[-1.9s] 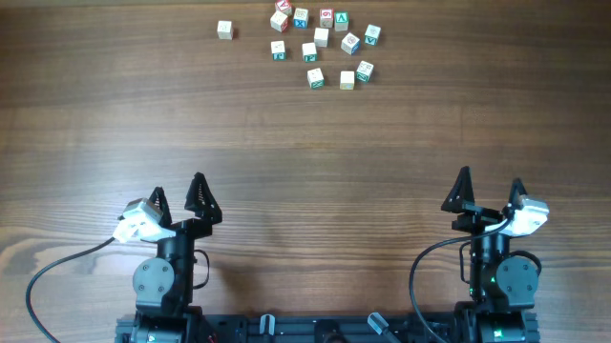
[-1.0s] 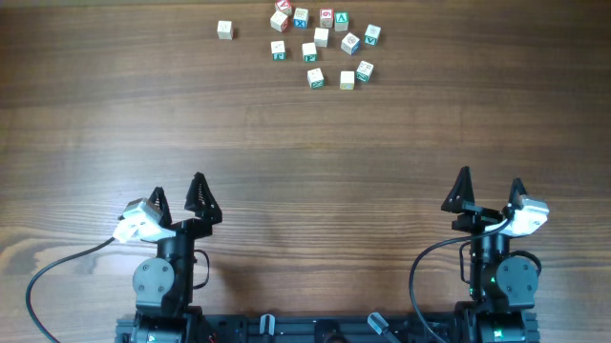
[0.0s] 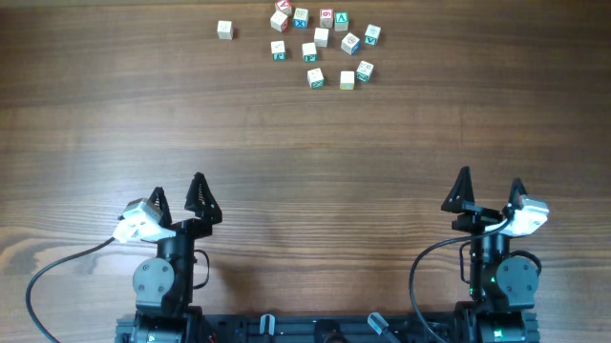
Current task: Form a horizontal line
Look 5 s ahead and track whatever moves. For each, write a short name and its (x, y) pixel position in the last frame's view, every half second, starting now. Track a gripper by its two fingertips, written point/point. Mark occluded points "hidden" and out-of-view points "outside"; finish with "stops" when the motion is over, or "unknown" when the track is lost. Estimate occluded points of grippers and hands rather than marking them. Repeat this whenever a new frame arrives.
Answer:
left gripper: (158, 187)/(199, 172) (157, 187)/(197, 172) (163, 175)/(209, 168) (203, 125)/(249, 123) (264, 55)/(302, 53) (291, 42)/(325, 40) (298, 63)/(328, 62) (304, 75)/(325, 74) (302, 82)/(320, 82) (327, 112)/(348, 111) (358, 148)/(385, 147)

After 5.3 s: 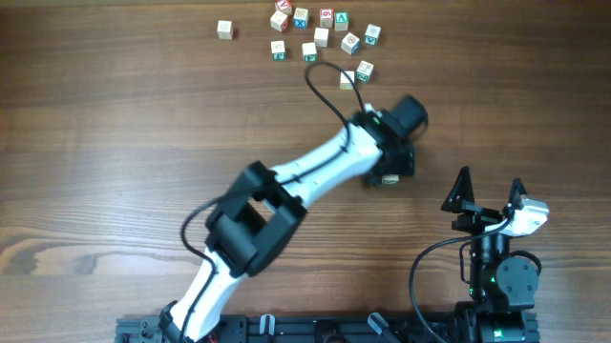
wooden letter block with green side: (309, 51) (309, 51) (309, 51) hidden hidden hidden hidden hidden hidden hidden (404, 148)
left gripper: (376, 170)/(408, 169) (312, 51)/(345, 49) (288, 26)/(318, 23) (300, 41)/(326, 40) (308, 53)/(329, 52) (321, 74)/(339, 74) (343, 109)/(361, 109) (364, 137)/(382, 138) (379, 142)/(397, 143) (390, 146)/(411, 147) (383, 133)/(410, 135)

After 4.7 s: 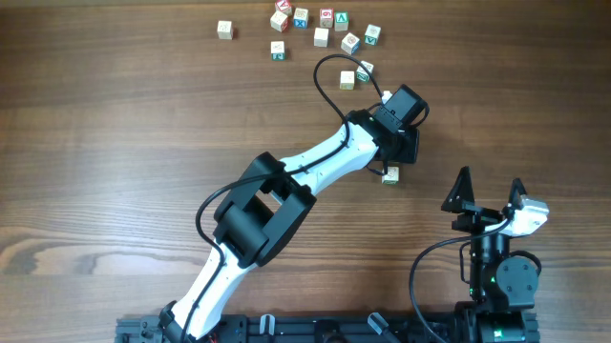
left gripper: (390, 147)/(415, 149) (378, 124)/(406, 126) (258, 60)/(304, 52) (271, 116)/(309, 113) (326, 162)/(357, 164) (370, 184)/(395, 189) (379, 178)/(402, 182) (380, 175)/(398, 178) (382, 176)/(402, 178) (377, 174)/(395, 176) (374, 157)/(391, 159)
right gripper: (466, 167)/(517, 178) (466, 167)/(517, 178) (466, 167)/(517, 178) (467, 166)/(518, 178) (463, 166)/(504, 177) (452, 167)/(485, 174) (471, 166)/(509, 169) (527, 165)/(561, 174) (538, 163)/(569, 185) (538, 165)/(567, 189) (535, 165)/(565, 191)

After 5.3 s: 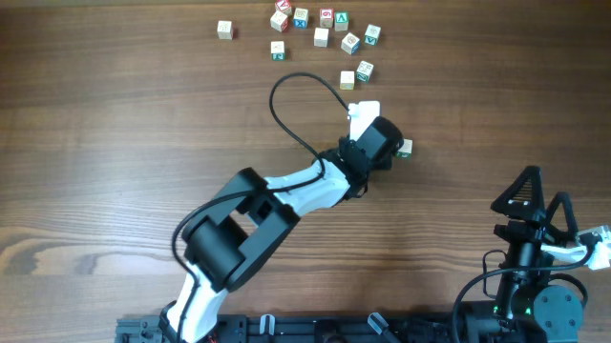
wooden letter block with blue side: (350, 43) (350, 43) (350, 43) (350, 43) (350, 43) (349, 43) (345, 35) (343, 29) hidden hidden hidden
left gripper: (371, 147)/(389, 149) (368, 145)/(397, 148) (294, 116)/(333, 123) (250, 99)/(294, 109) (250, 99)/(294, 109) (250, 99)/(294, 109) (250, 99)/(294, 109) (250, 99)/(294, 109) (250, 99)/(294, 109) (256, 101)/(295, 110) (271, 105)/(298, 112)
right gripper: (534, 166)/(563, 192) (534, 168)/(555, 194) (465, 100)/(488, 115) (395, 29)/(420, 31) (341, 42)/(371, 39) (335, 51)/(358, 46) (337, 42)/(356, 35) (366, 25)/(385, 20) (446, 35)/(468, 34) (493, 79)/(515, 81) (470, 102)/(490, 104)

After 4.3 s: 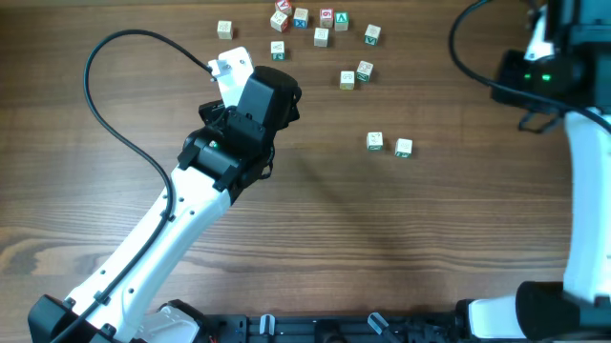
wooden letter block with blue side: hidden hidden hidden hidden (436, 148) (436, 148) (436, 148) (432, 146) (431, 145) (424, 144) (419, 144)
left gripper: (250, 99)/(294, 109) (265, 104)/(297, 111) (280, 108)/(299, 113) (295, 112)/(302, 115) (315, 116)/(321, 118) (336, 123)/(342, 125) (346, 128)/(351, 130) (350, 131)/(356, 133) (359, 137)/(365, 139) stops
right gripper: (502, 71)/(525, 72) (479, 93)/(500, 95) (456, 115)/(475, 118) (432, 137)/(450, 140) (442, 125)/(464, 130) (456, 142)/(465, 146) (444, 150)/(449, 153) (433, 151)/(438, 152) (436, 143)/(441, 145) (432, 142)/(436, 144) (429, 142)/(434, 144)

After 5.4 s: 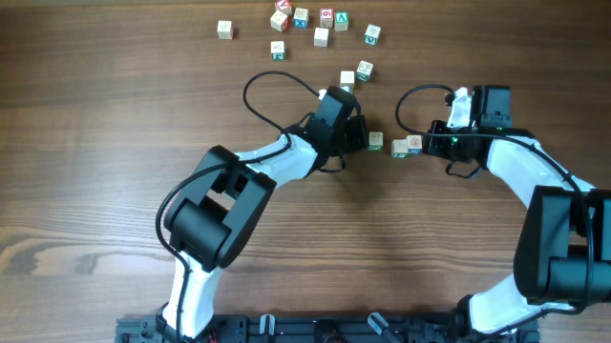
left gripper: (360, 137)/(366, 139) (364, 140)/(369, 142) (371, 145)/(377, 147) (371, 145)/(377, 147) (371, 145)/(377, 147) (371, 145)/(376, 147) (364, 143)/(370, 145) (342, 134)/(347, 136) (323, 125)/(328, 128) stops
right gripper: (427, 142)/(432, 144) (427, 142)/(432, 144) (427, 142)/(432, 144) (427, 143)/(432, 144) (428, 143)/(432, 145) (431, 146)/(435, 148) (432, 156)/(437, 158) (426, 168)/(431, 170) (411, 166)/(416, 168) (402, 162)/(407, 163) (402, 159)/(407, 160)

